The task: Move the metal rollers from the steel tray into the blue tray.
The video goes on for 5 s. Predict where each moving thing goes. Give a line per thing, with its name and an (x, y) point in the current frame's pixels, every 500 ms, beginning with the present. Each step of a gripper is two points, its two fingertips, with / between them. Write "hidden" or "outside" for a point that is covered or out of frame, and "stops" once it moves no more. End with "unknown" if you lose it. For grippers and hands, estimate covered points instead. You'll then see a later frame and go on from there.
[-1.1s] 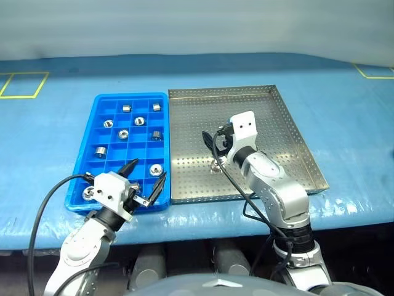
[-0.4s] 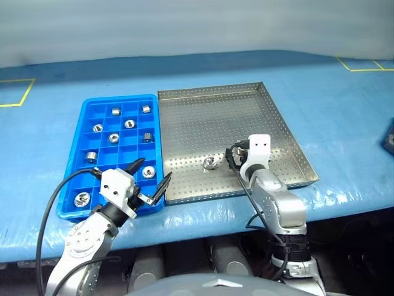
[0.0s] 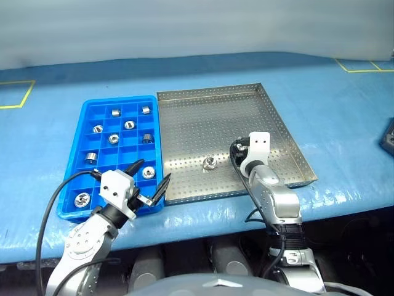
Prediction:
shiny metal roller: (241, 147) (201, 113) (157, 127) (156, 139) (158, 145) (149, 148) (134, 152) (134, 152) (139, 151) (158, 146) hidden
shiny metal roller: (210, 163) (213, 165) hidden (235, 168) (235, 168) (226, 167) (214, 164) (214, 164) (201, 141) (149, 136) (142, 154)
left gripper: (144, 159)/(171, 173) (132, 165)/(160, 176) (100, 177)/(134, 180) (99, 181)/(134, 183) (104, 173)/(140, 177) (122, 161)/(153, 169) (134, 154)/(162, 165) (137, 155)/(164, 167) (119, 160)/(149, 170) (68, 179)/(108, 175) (68, 181)/(108, 175)
right gripper: (236, 150)/(247, 146) (190, 114)/(205, 109) (149, 131)/(161, 123) (147, 142)/(161, 133) (150, 139)/(170, 126) (177, 130)/(198, 119) (203, 157)/(224, 148) (207, 166)/(219, 158) (193, 146)/(206, 137) (141, 142)/(155, 132) (136, 160)/(148, 150)

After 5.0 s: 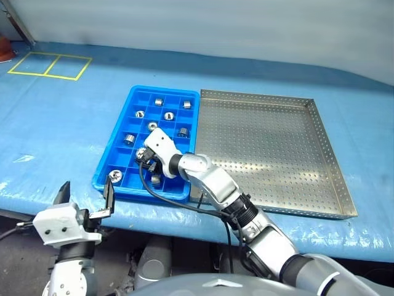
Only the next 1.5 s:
shiny metal roller: hidden hidden (153, 147) (130, 154)
shiny metal roller: (142, 154) (140, 163) (127, 166) hidden
left gripper: (68, 181)/(108, 175) (71, 178)/(111, 173) (90, 144)/(126, 146) (121, 140)/(151, 147)
right gripper: (136, 160)/(148, 150) (130, 165)/(148, 150) (156, 136)/(176, 120) (201, 147)/(225, 138)

